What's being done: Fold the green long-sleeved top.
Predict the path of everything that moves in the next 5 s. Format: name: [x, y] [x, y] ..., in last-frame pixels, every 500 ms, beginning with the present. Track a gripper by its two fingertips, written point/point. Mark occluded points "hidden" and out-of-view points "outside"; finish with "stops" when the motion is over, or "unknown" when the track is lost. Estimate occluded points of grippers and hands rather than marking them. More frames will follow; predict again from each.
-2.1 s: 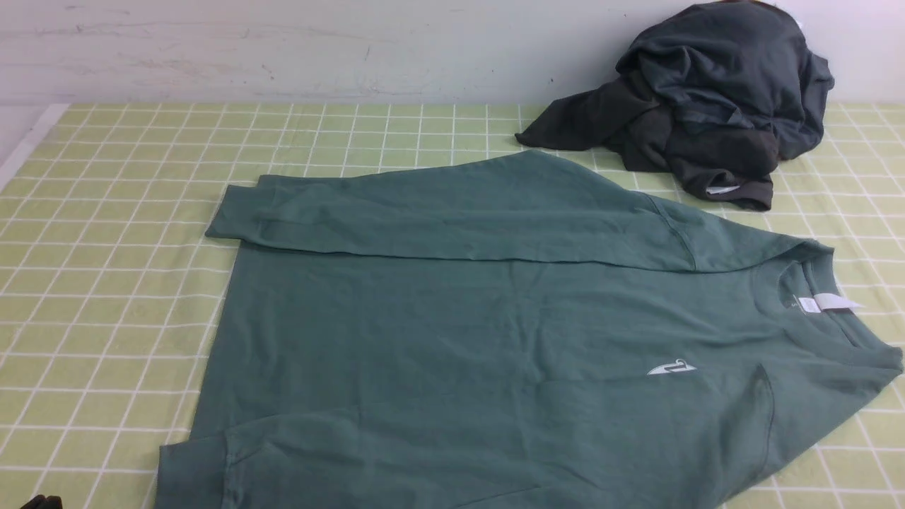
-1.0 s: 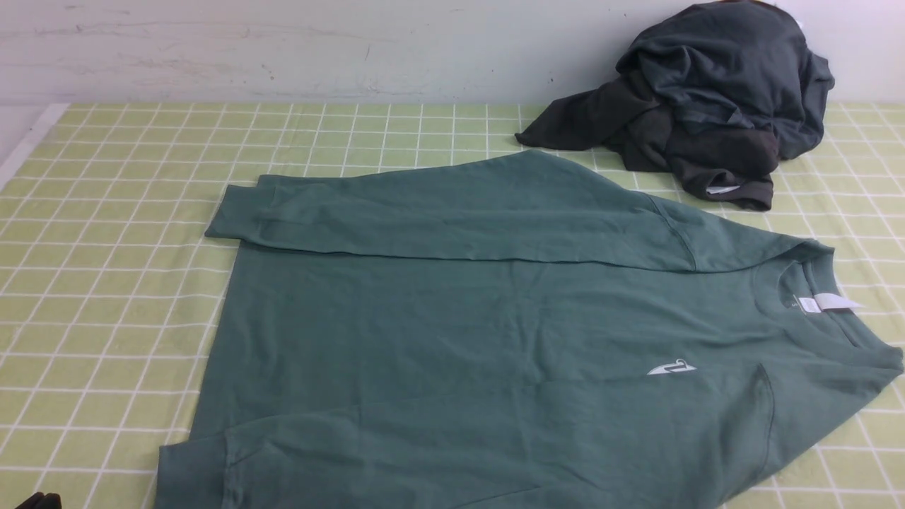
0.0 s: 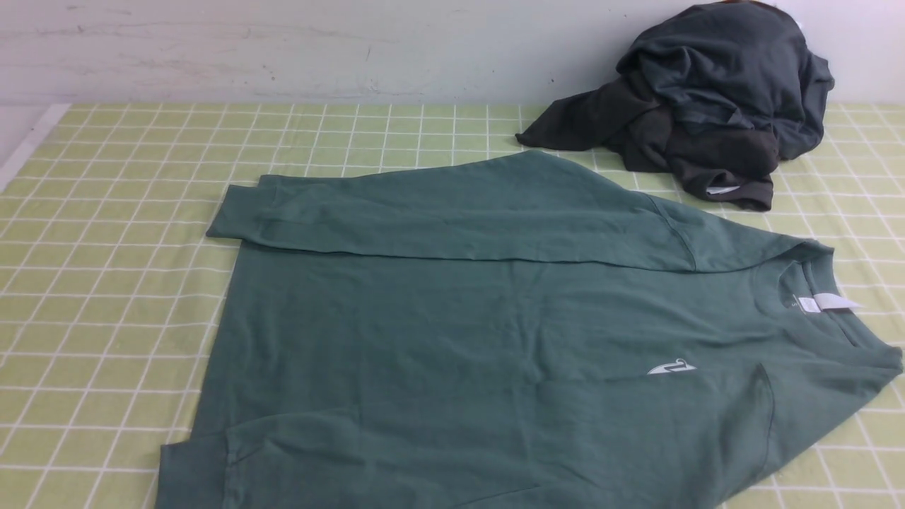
robot's left gripper: outside [144, 428]/[149, 428] [166, 466]/[192, 463] [215, 314]/[218, 314] [237, 236]/[239, 237] [210, 192]/[245, 195] [233, 216]/[236, 217] [240, 104]/[241, 104] [186, 374]/[197, 376] outside outside
robot's right gripper: outside [889, 448]/[889, 448] [778, 422]/[778, 422] [774, 421]/[774, 421] [774, 421]/[774, 421] [774, 421]/[774, 421] [774, 421]/[774, 421] [774, 428]/[774, 428] [765, 429]/[765, 429] [758, 433]/[758, 433] [747, 430]/[747, 430]

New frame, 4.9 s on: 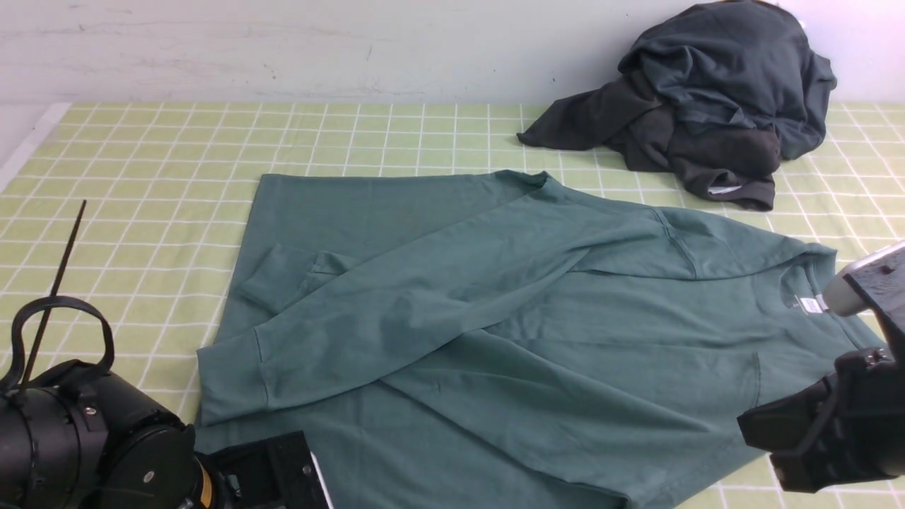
green long-sleeved top: [511, 346] [509, 346] [509, 346] [501, 345] [486, 310] [493, 260] [508, 256] stops
robot's left gripper: outside outside outside outside [185, 327]/[186, 328] [262, 167]/[263, 168] [266, 156]/[307, 169] [354, 221]/[358, 222] [301, 100]/[301, 100] [130, 261]/[131, 261] [59, 481]/[59, 481]
robot's right gripper: [749, 430]/[749, 430] [720, 372]/[720, 371] [771, 457]/[768, 418] [758, 460]/[757, 446] [739, 301]/[739, 300] [671, 177]/[671, 176] [664, 175]/[687, 164] [539, 231]/[539, 231] [668, 111]/[675, 109] [839, 240]/[867, 243] [781, 287]/[812, 296]

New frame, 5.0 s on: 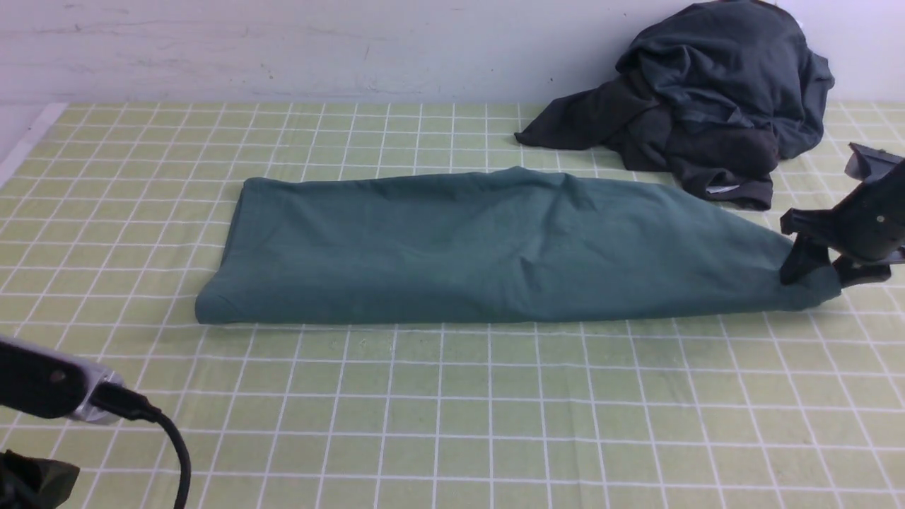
green long-sleeved top: [506, 253] [564, 253] [488, 239] [455, 254] [441, 260] stops
robot's left gripper: [59, 481]/[59, 481] [69, 467]/[69, 467] [77, 468]/[78, 468] [80, 469]/[80, 469] [83, 463]/[83, 463] [83, 463]/[83, 463] [83, 464]/[83, 464] [83, 464]/[83, 464] [83, 465]/[83, 465] [82, 472]/[82, 472] [82, 472]/[82, 472]
robot's right gripper: [781, 287]/[812, 296] [900, 215]/[904, 215] [536, 62]/[538, 64] [315, 174]/[328, 178] [313, 224]/[321, 224] [385, 125]/[386, 125] [720, 128]/[720, 128] [760, 387]/[761, 387] [796, 503]/[796, 503] outside outside

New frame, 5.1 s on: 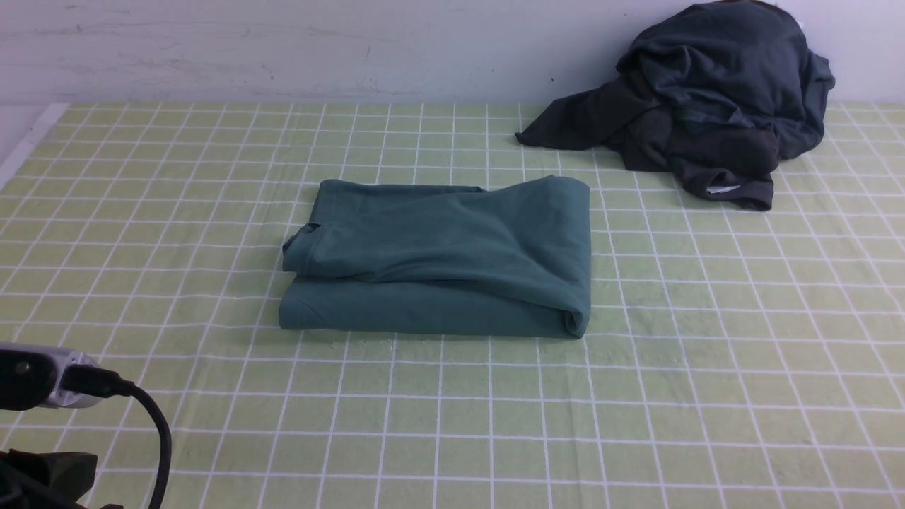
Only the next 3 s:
robot's left gripper: [82, 472]/[82, 472] [70, 485]/[70, 485] [36, 498]/[37, 498] outside outside stops

